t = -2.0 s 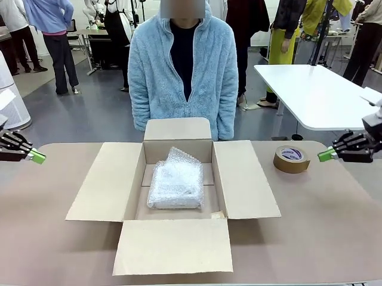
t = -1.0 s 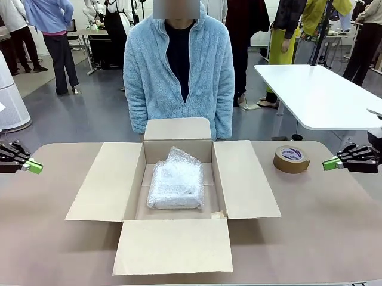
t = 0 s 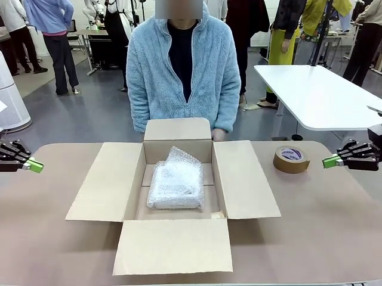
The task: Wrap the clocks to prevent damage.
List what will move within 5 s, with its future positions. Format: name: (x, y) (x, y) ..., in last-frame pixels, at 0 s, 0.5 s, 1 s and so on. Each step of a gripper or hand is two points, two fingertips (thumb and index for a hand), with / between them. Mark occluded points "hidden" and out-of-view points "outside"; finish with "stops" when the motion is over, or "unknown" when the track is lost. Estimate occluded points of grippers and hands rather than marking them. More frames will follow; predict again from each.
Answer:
hand on the left: outside outside (150, 149)/(146, 156) (151, 146)/(146, 154) (135, 160)/(130, 174) (138, 166)/(131, 192) (143, 163)/(136, 189) (149, 154)/(142, 172) (154, 145)/(149, 155) outside outside
hand on the right: (213, 142)/(217, 149) (195, 117)/(196, 124) (184, 138)/(192, 142) (181, 142)/(187, 156) (180, 143)/(187, 158) (180, 143)/(188, 158) (181, 148)/(193, 164) (183, 156)/(201, 175) (185, 164)/(209, 186) stops
robot's left gripper: (41, 171)/(41, 171) (41, 171)/(41, 171) (41, 171)/(41, 171) (41, 171)/(41, 171) (41, 171)/(41, 171) (41, 171)/(41, 171) (41, 171)/(41, 171) (41, 171)/(41, 171) (41, 171)/(41, 171) (43, 175)/(43, 174) (67, 184)/(67, 184)

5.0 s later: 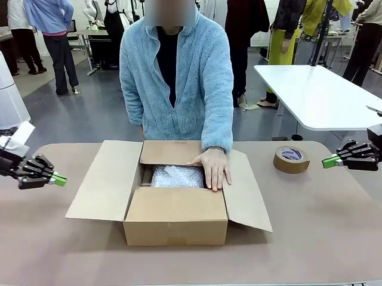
hand on the right: (187, 164)/(209, 188) (187, 164)/(209, 188) (187, 165)/(208, 188) (187, 165)/(208, 188) (187, 166)/(207, 188) (186, 165)/(206, 188) (192, 137)/(195, 150) (215, 147)/(218, 155) outside outside outside
robot's left gripper: (67, 184)/(67, 184) (95, 190)/(95, 190) (97, 175)/(97, 175) (111, 157)/(111, 157) (140, 149)/(140, 148) (153, 167)/(153, 167) stops
robot's right gripper: (324, 165)/(324, 165) (324, 165)/(324, 165) (324, 165)/(324, 165) (324, 165)/(324, 165) (324, 165)/(324, 165) (324, 165)/(324, 165) (324, 165)/(324, 165) (324, 165)/(324, 165) (324, 165)/(324, 165) (323, 165)/(323, 165) (296, 167)/(296, 168)

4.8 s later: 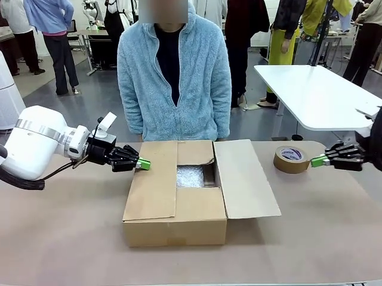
brown tape roll: (291, 160) (291, 160) (291, 160) (291, 160) (291, 160) hidden (291, 160) (291, 160) (221, 114) (198, 103) (183, 122)
hand on the left: outside outside outside outside outside outside outside (162, 146)/(159, 154) (184, 107)/(184, 117) (190, 97)/(193, 108) (176, 117)/(175, 126)
hand on the right: outside outside outside outside outside outside (254, 133)/(269, 143) (276, 150)/(289, 155) (225, 105)/(222, 119) (200, 96)/(201, 101) (187, 110)/(187, 117)
robot's right gripper: (310, 164)/(310, 164) (278, 181)/(278, 181) (258, 187)/(258, 187) (257, 168)/(258, 168) (238, 164)/(238, 164) (221, 165)/(221, 165) (208, 180)/(208, 180) stops

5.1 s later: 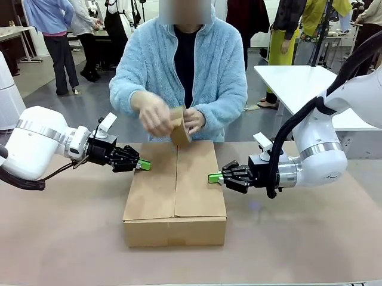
brown tape roll: (180, 126) (175, 139) (173, 149) (173, 155) (173, 154) (174, 142) (174, 129) (178, 116) (178, 127) (177, 139) (178, 139)
hand on the left: (174, 122)/(171, 129) (176, 179)/(172, 188) (177, 221)/(173, 231) (185, 226)/(177, 239) (196, 219)/(181, 235) (197, 218)/(180, 237) (197, 217)/(180, 237) (198, 217)/(180, 236) (198, 216)/(181, 239) (199, 215)/(181, 242) (198, 175)/(186, 195)
hand on the right: (184, 113)/(184, 120) (177, 125)/(182, 134) (173, 134)/(181, 144) (173, 138)/(181, 147) (175, 138)/(181, 147) (178, 128)/(178, 137) (172, 115)/(165, 124) (177, 105)/(168, 111) (177, 119)/(168, 123) (176, 133)/(169, 135) (177, 133)/(169, 134)

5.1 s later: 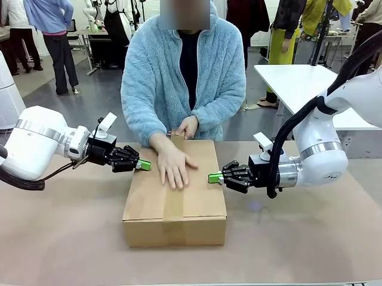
cardboard box: (175, 192) (175, 192) (175, 192) (175, 192) (175, 192) (175, 192) (175, 192) (175, 192) (175, 192) (174, 188) (169, 165)
brown tape roll: (178, 139) (179, 135) (243, 140) (279, 153) (285, 156) stops
hand on the left: (198, 167)/(187, 184) (190, 138)/(193, 150) (180, 144)/(184, 150) (176, 145)/(180, 150) (174, 131)/(171, 135) (160, 147)/(156, 153) outside outside (141, 139)/(132, 163) (136, 141)/(137, 162) (140, 123)/(134, 141)
hand on the right: (177, 133)/(169, 134) (177, 127)/(185, 136) (237, 135)/(247, 139) (267, 143)/(281, 141) (238, 146)/(245, 151) (225, 147)/(229, 154) (217, 147)/(220, 154) (215, 147)/(218, 154) (217, 140)/(222, 160) (212, 137)/(216, 160) (205, 121)/(212, 142)
robot's left gripper: (151, 167)/(151, 166) (151, 167)/(151, 167) (151, 167)/(151, 167) (151, 167)/(151, 167) (151, 166)/(151, 166) (128, 153)/(128, 153) (79, 118)/(79, 118) (76, 117)/(76, 117) (77, 118)/(77, 118) (77, 118)/(77, 118) (66, 123)/(79, 110)
robot's right gripper: (208, 179)/(208, 179) (208, 179)/(208, 179) (208, 179)/(208, 179) (208, 179)/(208, 179) (208, 179)/(208, 179) (217, 157)/(217, 158) (250, 126)/(250, 126) (254, 125)/(254, 125) (254, 126)/(254, 126) (254, 125)/(254, 126) (257, 114)/(263, 133)

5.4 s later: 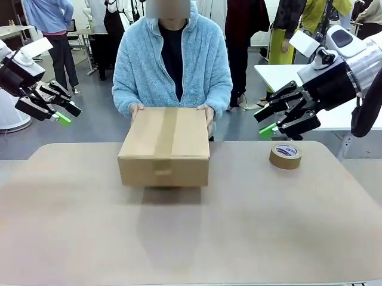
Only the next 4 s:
cardboard box: (165, 147) (209, 120) (253, 97) (282, 84) (297, 86) (311, 87) (316, 89) (319, 91) (322, 94)
hand on the left: (143, 108)/(133, 124) (173, 93)/(171, 107) (214, 82)/(222, 93) (248, 78)/(261, 87) (271, 79)/(284, 88) (294, 81)/(306, 89) outside outside outside
hand on the right: (199, 108)/(209, 127) (220, 92)/(231, 106) (242, 76)/(252, 84) (249, 69)/(262, 75) (263, 70)/(276, 75) (277, 71)/(290, 75) outside outside outside
robot's left gripper: (69, 125)/(80, 115) (63, 127)/(80, 112) (63, 127)/(80, 113) (62, 120)/(77, 106) (54, 115)/(69, 104) stops
robot's right gripper: (256, 120)/(261, 137) (258, 117)/(264, 139) (259, 118)/(265, 140) (269, 114)/(275, 132) (286, 102)/(297, 115) (294, 104)/(304, 114) stops

